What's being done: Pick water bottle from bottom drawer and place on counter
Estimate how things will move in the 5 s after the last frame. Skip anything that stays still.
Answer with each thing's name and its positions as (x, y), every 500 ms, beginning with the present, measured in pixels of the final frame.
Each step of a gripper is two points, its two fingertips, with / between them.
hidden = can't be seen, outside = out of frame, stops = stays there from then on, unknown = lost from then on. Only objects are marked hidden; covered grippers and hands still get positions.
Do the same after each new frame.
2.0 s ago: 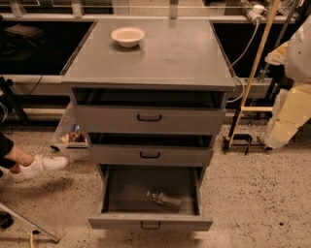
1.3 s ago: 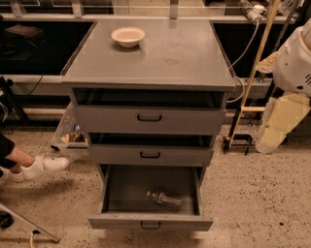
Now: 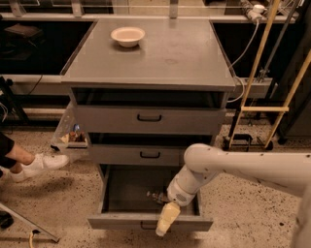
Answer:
robot gripper: (160, 234)/(168, 189) (159, 238)/(167, 195) (162, 234)/(169, 190) (164, 219)/(172, 174) (164, 215)/(171, 173) (154, 203)/(167, 167) (153, 196)/(167, 163) (158, 195)/(174, 165) (167, 193)/(183, 168) (168, 192)/(183, 168) (165, 195)/(180, 171)

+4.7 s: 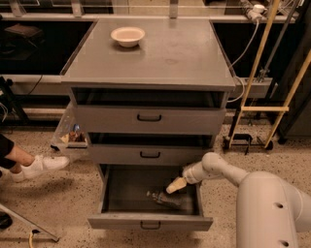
clear plastic water bottle: (165, 200) (165, 200) (165, 200) (165, 200) (165, 200) (165, 199) (166, 197) (170, 191) (178, 183) (185, 179) (195, 175)
robot gripper: (168, 191)/(183, 168) (163, 197)/(178, 173) (159, 203)/(174, 178) (155, 208)/(169, 183) (154, 207)/(167, 184) (156, 203)/(165, 187) (158, 200)/(163, 189) (163, 193)/(167, 183) (170, 184)/(175, 175) (178, 180)/(183, 170) (188, 177)/(193, 166)

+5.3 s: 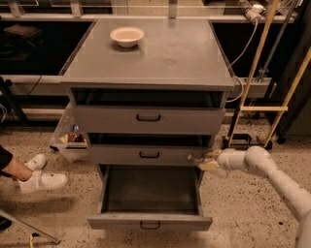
clear plastic water bottle: (208, 165) (212, 163) (216, 159) (233, 148) (241, 127) (244, 108) (243, 98) (250, 68) (258, 39) (229, 45) (209, 43)
robot gripper: (199, 167)/(206, 155) (202, 163)/(209, 152) (206, 160)/(213, 148) (221, 152)/(229, 137) (230, 134)/(238, 117) (233, 115)/(242, 97) (232, 105)/(242, 86) (239, 76)/(248, 55) (245, 47)/(253, 25) (216, 52)/(222, 32) (197, 51)/(201, 31)

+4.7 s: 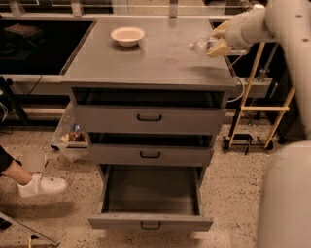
clear plastic water bottle: (219, 47) (204, 41) (189, 35) (178, 30) (177, 28) (181, 45) (182, 51) stops
robot gripper: (207, 54)/(211, 34) (192, 49)/(196, 29) (177, 43)/(181, 23) (167, 38)/(171, 17) (167, 37)/(171, 14) (169, 48)/(182, 5) (174, 49)/(189, 1) (178, 46)/(193, 0) outside outside outside

